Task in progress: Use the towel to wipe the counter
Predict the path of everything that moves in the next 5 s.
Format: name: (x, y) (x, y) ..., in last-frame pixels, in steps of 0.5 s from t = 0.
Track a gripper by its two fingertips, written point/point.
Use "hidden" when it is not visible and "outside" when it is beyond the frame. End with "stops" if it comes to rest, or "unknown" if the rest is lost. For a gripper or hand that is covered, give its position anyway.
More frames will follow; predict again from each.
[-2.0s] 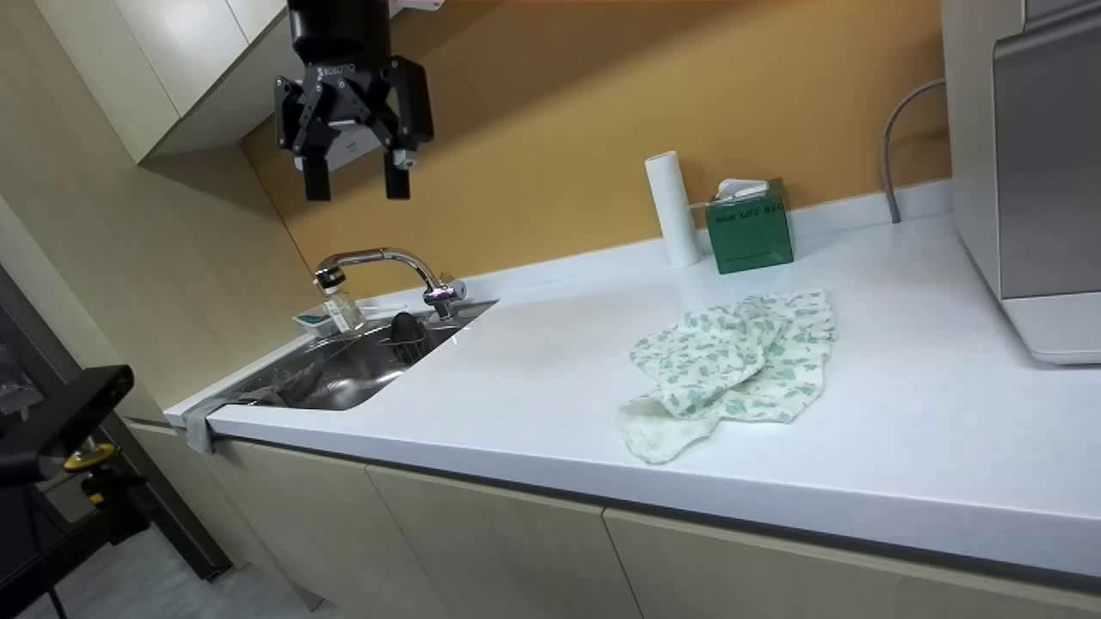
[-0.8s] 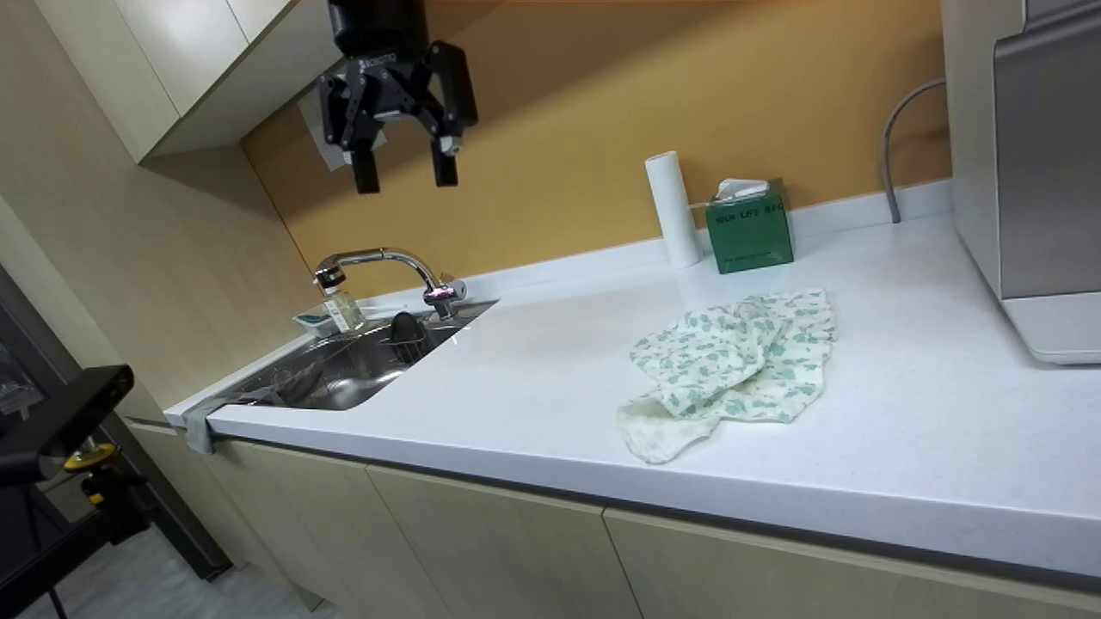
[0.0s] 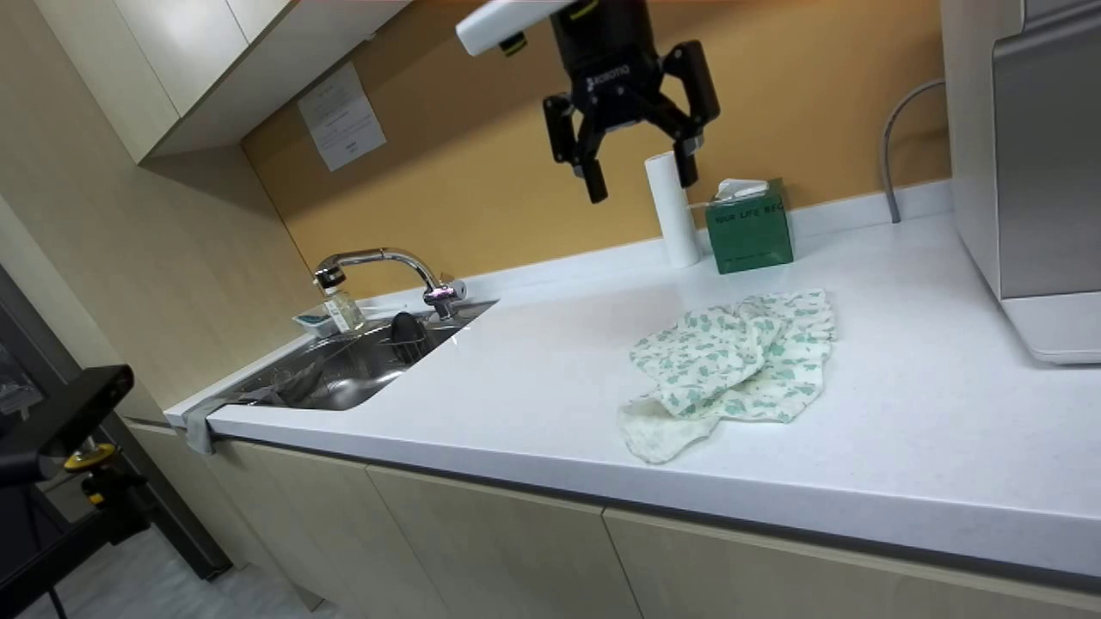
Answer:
white towel with green leaf print: (733, 366) (733, 366) (733, 366) (733, 366) (733, 366) (731, 362) (733, 360) (743, 361) (830, 388) (843, 398) (693, 383)
gripper: (688, 183)/(604, 199) (744, 232)/(660, 250) (757, 244)/(671, 264) (795, 314)/(706, 330) (808, 348)/(724, 360) (780, 350)/(717, 357) (754, 344)/(731, 347) (762, 346)/(759, 346) (873, 373)/(869, 373) (881, 391)/(876, 391) (706, 378)/(703, 377)

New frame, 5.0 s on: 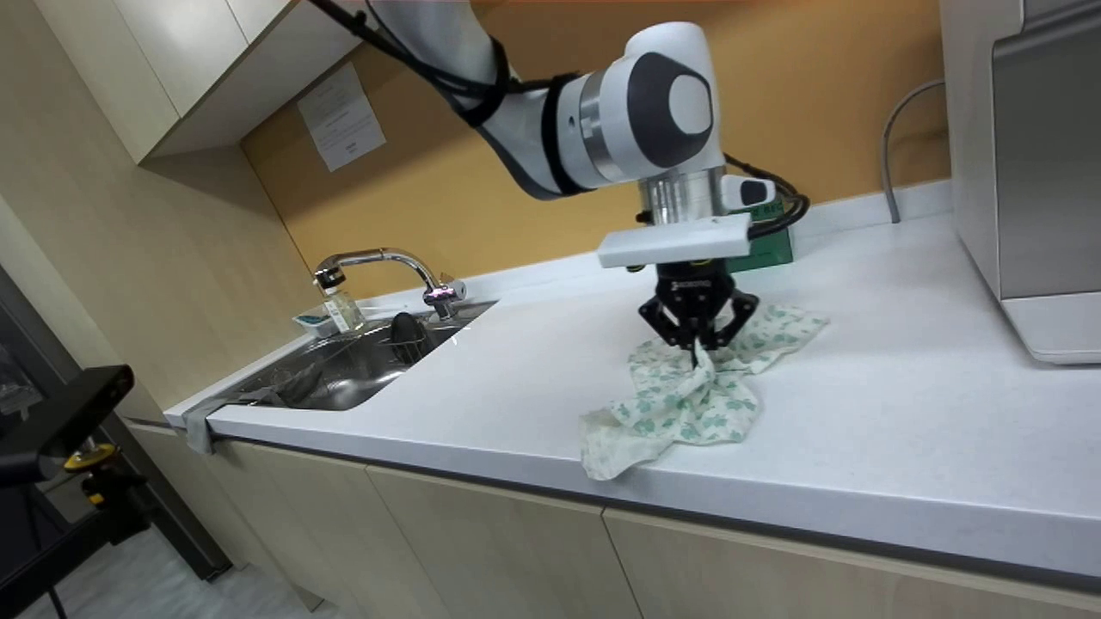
white towel with green leaf print: (693, 383) (634, 388) (700, 385) (775, 382) (787, 352) (737, 329) (673, 332) (674, 342) (700, 354) (735, 381) (692, 415)
gripper: (706, 378)/(703, 377) (643, 380)/(641, 380) (769, 383)/(766, 382) (853, 389)/(849, 389) (801, 348)/(798, 348) (749, 324)/(746, 324) (678, 328)/(676, 328) (659, 339)/(657, 339) (721, 344)/(718, 344) (763, 376)/(760, 375) (708, 412)/(705, 412)

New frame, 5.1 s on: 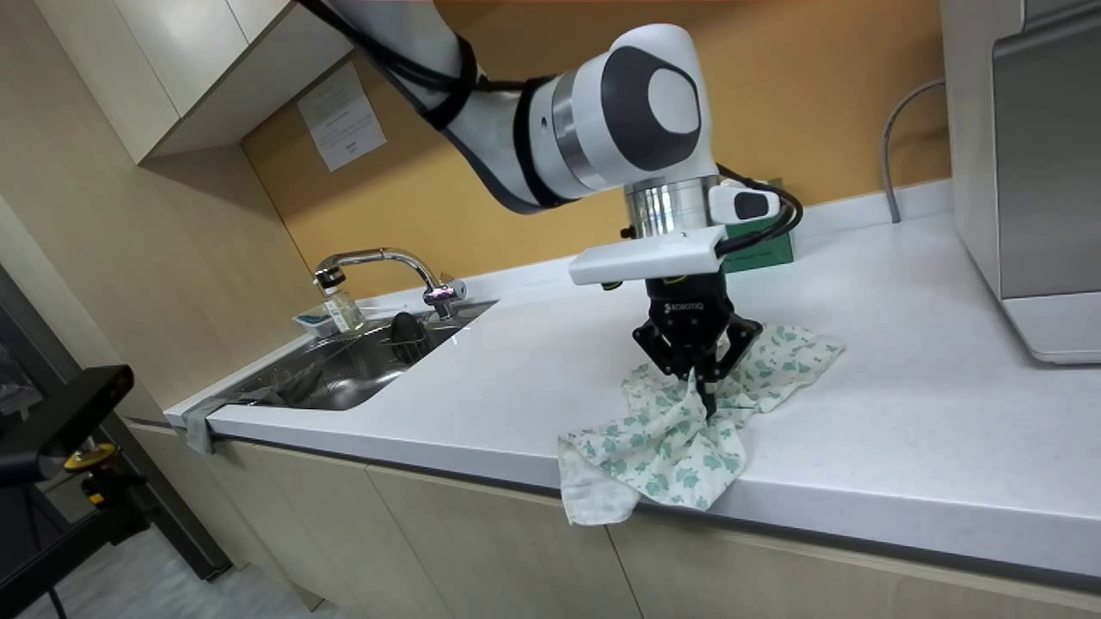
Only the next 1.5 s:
white towel with green leaf print: (686, 420) (710, 400) (732, 382) (737, 372)
gripper: (708, 413)/(705, 413) (721, 404)/(718, 404) (758, 371)/(755, 371) (769, 361)/(747, 360)

